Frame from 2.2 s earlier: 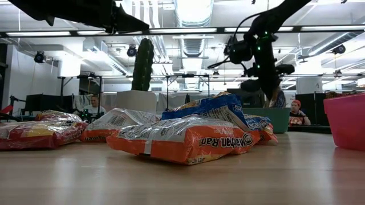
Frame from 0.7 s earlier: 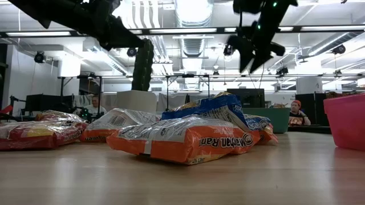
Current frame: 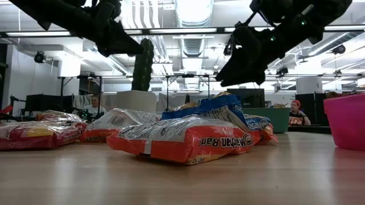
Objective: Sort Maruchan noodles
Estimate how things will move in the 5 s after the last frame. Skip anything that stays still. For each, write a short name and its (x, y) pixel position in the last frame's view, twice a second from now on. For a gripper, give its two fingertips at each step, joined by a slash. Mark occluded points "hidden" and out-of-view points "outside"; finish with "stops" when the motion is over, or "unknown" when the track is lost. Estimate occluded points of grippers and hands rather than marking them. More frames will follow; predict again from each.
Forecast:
orange ramen packet: (121, 126) (121, 126) (121, 126) (122, 125) (122, 124) (122, 124) (121, 126) (122, 123) (137, 64) (142, 43) (144, 41)
robot's left gripper: (142, 53)/(143, 52) (142, 87)/(142, 85) (137, 119)/(134, 116) (136, 120)/(135, 120) (145, 47)/(145, 47) (132, 91)/(129, 88) (132, 128)/(128, 128) (135, 123)/(135, 123) (144, 60)/(144, 60) (145, 25)/(145, 25) (152, 33)/(152, 33)
robot's right gripper: (217, 79)/(221, 84) (216, 79)/(220, 84) (216, 79)/(220, 84) (216, 79)/(220, 83) (207, 59)/(209, 65) (204, 55)/(207, 61) (205, 56)/(207, 62) (205, 56)/(208, 63) (204, 55)/(207, 61) outside/(192, 3) (194, 21)/(189, 18)

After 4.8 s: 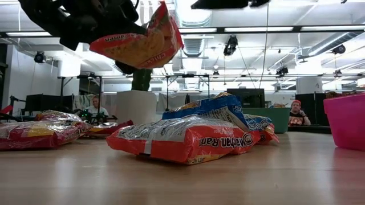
orange ramen packet: (141, 42) (147, 39) (147, 37) (146, 37) (157, 47) (170, 61) (173, 68) (178, 79) (178, 100) (178, 109) (177, 112)
robot's left gripper: (148, 35)/(148, 35) (154, 37)/(154, 37) (156, 26)/(156, 26) (156, 27)/(156, 27) (158, 35)/(153, 26) (148, 34)/(140, 22) (144, 3)/outside (139, 20)/(141, 17) (130, 19)/(131, 15) stops
robot's right gripper: (196, 10)/(192, 9) (191, 27)/(185, 22) (174, 30)/(168, 22) (165, 31)/(162, 26) (169, 34)/(169, 34) (184, 53)/(184, 53) (183, 57)/(183, 57) (184, 69)/(184, 69) (180, 93)/(180, 93) (178, 102)/(179, 101) (174, 99)/(180, 97)

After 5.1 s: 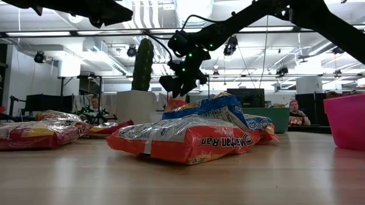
blue ramen packet: hidden hidden hidden hidden hidden hidden hidden hidden hidden (168, 126) (176, 101)
robot's left gripper: (130, 19)/(131, 15) (130, 21)/(131, 17) (130, 26)/(131, 22) (137, 44)/(135, 39) (138, 77)/(137, 71) (151, 102)/(151, 98) (156, 126)/(156, 125) (154, 136)/(155, 135) (155, 135)/(155, 135) (154, 131)/(154, 130) (148, 80)/(146, 78)
robot's right gripper: (174, 97)/(180, 95) (180, 89)/(185, 87) (184, 80)/(186, 80) (195, 84)/(196, 85) (205, 99)/(206, 100) (205, 103)/(210, 107) (196, 112)/(208, 123) (182, 115)/(195, 129) (160, 115)/(170, 126) (164, 116)/(166, 119) (174, 93)/(174, 93)

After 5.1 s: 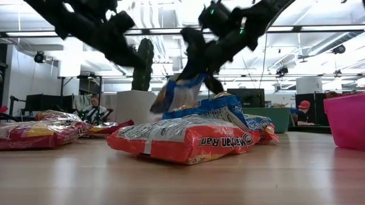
blue ramen packet: (178, 96) (231, 80) (246, 96) (240, 105) hidden hidden hidden hidden hidden hidden hidden
robot's left gripper: (147, 66)/(144, 63) (142, 21)/(140, 18) (143, 24)/(140, 21) stops
robot's right gripper: (177, 83)/(177, 83) (229, 72)/(230, 73) (242, 93)/(242, 93) (233, 105)/(235, 105) (219, 103)/(224, 103) (220, 93)/(223, 92) (243, 98)/(243, 98) (253, 120)/(253, 120) (246, 116)/(246, 116) (245, 121)/(245, 121) (235, 75)/(235, 75)

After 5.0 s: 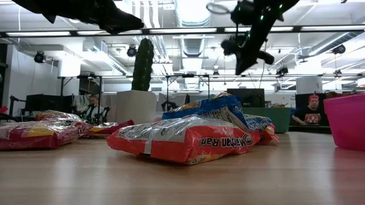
robot's left gripper: (142, 26)/(140, 23) (142, 26)/(140, 23) (139, 31)/(136, 26) (125, 68)/(123, 61) (120, 113)/(118, 114) (130, 127)/(128, 131) (130, 132)/(128, 136) (136, 107)/(135, 108) (145, 84)/(143, 83) (144, 87)/(144, 85) (143, 96)/(142, 94)
robot's right gripper: (235, 75)/(235, 75) (222, 74)/(222, 74) (226, 75)/(230, 78) (231, 66)/(239, 76) (229, 72)/(234, 78) (241, 95)/(246, 98) (236, 100)/(242, 103) (222, 81)/(227, 87) (364, 41)/outside outside outside

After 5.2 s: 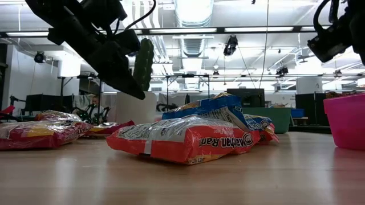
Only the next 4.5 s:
orange ramen packet: hidden hidden hidden (225, 52) (185, 84) (174, 103) (172, 102) (173, 105) (175, 109) (177, 109)
robot's left gripper: (143, 97)/(142, 96) (147, 91)/(147, 88) (148, 57)/(147, 54) (139, 19)/(138, 16) (124, 13)/(123, 9) (120, 13)/(119, 9) (123, 16)/(122, 13) stops
robot's right gripper: outside outside (333, 23)/(333, 23) (220, 42)/(220, 42) (180, 78)/(180, 78) (167, 96)/(167, 96) (166, 90)/(166, 90) (173, 101)/(173, 101) (174, 104)/(176, 105) (174, 103)/(178, 104)

